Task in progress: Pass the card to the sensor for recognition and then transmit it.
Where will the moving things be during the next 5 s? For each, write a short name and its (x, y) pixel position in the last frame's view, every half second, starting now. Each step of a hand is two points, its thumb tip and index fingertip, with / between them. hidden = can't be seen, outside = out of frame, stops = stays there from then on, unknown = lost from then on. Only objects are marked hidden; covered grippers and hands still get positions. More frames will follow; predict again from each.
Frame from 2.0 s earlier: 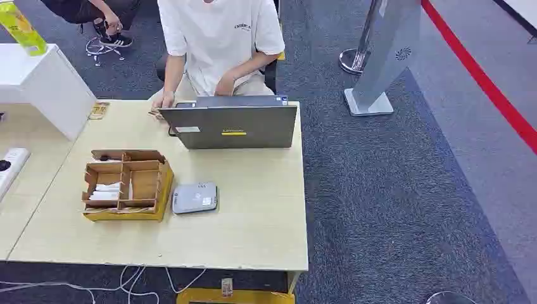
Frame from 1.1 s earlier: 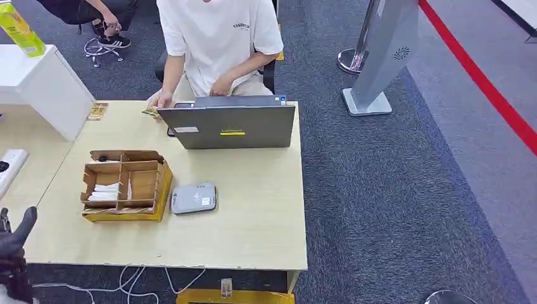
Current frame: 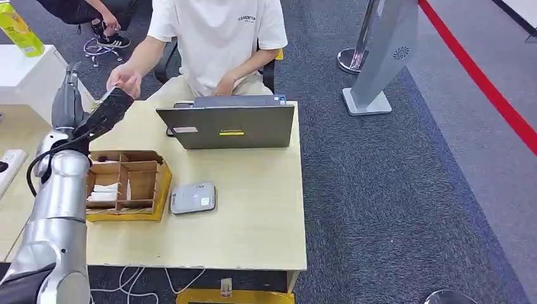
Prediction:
yellow printed card: (110, 92) (118, 62) (122, 22) (151, 53) (180, 85) (203, 118) (193, 159) (175, 189) (168, 186) hidden hidden
gray robot hand: (107, 97)/(78, 64) (115, 70)/(102, 36) (124, 27)/(115, 12) (150, 61)/(145, 47) (176, 95)/(174, 81) (197, 129)/(197, 116) (194, 162)/(193, 150) (183, 192)/(183, 181) (176, 189)/(176, 180) (181, 191)/(181, 182) (186, 193)/(186, 183)
human hand on the left: (117, 84)/(109, 90) (128, 59)/(122, 60) (132, 55)/(128, 65) (143, 73)/(138, 81) (154, 91)/(147, 98) (163, 105)/(155, 111) stops
human hand on the right: (217, 89)/(215, 97) (216, 89)/(214, 97) (218, 89)/(216, 97) (215, 88)/(212, 97) (211, 87)/(208, 96) stops

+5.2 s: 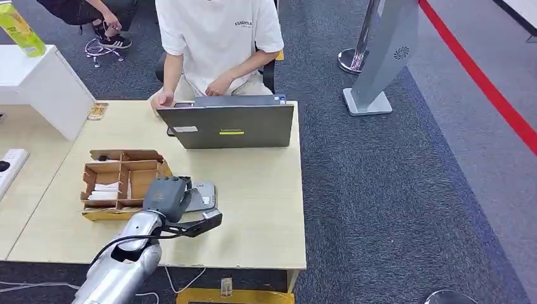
yellow printed card: hidden hidden (149, 42) (146, 44) (156, 68) hidden hidden hidden hidden (143, 124) (143, 124)
gray robot hand: (188, 194)/(188, 184) (175, 132)/(173, 122) (161, 69)/(159, 59) (150, 48)/(146, 37) (151, 71)/(145, 31) (165, 98)/(160, 38) (182, 119)/(182, 60) (170, 154)/(172, 98) (157, 189)/(163, 137) (145, 223)/(153, 175) (140, 220)/(146, 173)
human hand on the left: (164, 103)/(158, 113) (163, 100)/(153, 107) (162, 96)/(149, 102) (154, 65)/(150, 74) (155, 66)/(163, 71) (162, 87)/(165, 90) (166, 98)/(155, 107) (166, 100)/(156, 110) stops

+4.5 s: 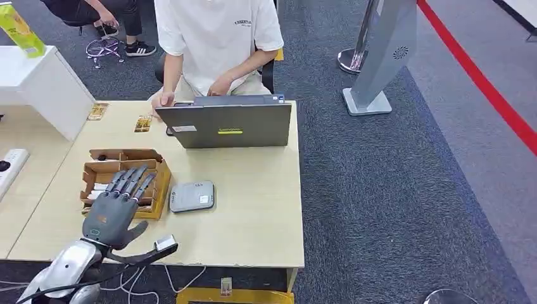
yellow printed card: (135, 209) (135, 209) (135, 209) (135, 209) (135, 209) (135, 208) (135, 206) (137, 196) (135, 162) (126, 99) (120, 42)
gray robot hand: (145, 223)/(153, 175) (140, 220)/(146, 173) (134, 217)/(139, 170) (133, 217)/(137, 170) (133, 218)/(137, 171) (134, 214)/(136, 176) (135, 208)/(135, 189) (135, 198)/(134, 189) (132, 167)/(131, 158) (124, 104)/(123, 96) (121, 43)/(118, 29)
human hand on the left: (164, 103)/(157, 115) (165, 103)/(158, 113) (165, 103)/(158, 111) (165, 103)/(159, 111) (165, 103)/(159, 111) (165, 103)/(159, 111) (165, 103)/(159, 111) (166, 103)/(159, 111) (162, 101)/(156, 109) (145, 88)/(139, 96) (122, 69)/(116, 78)

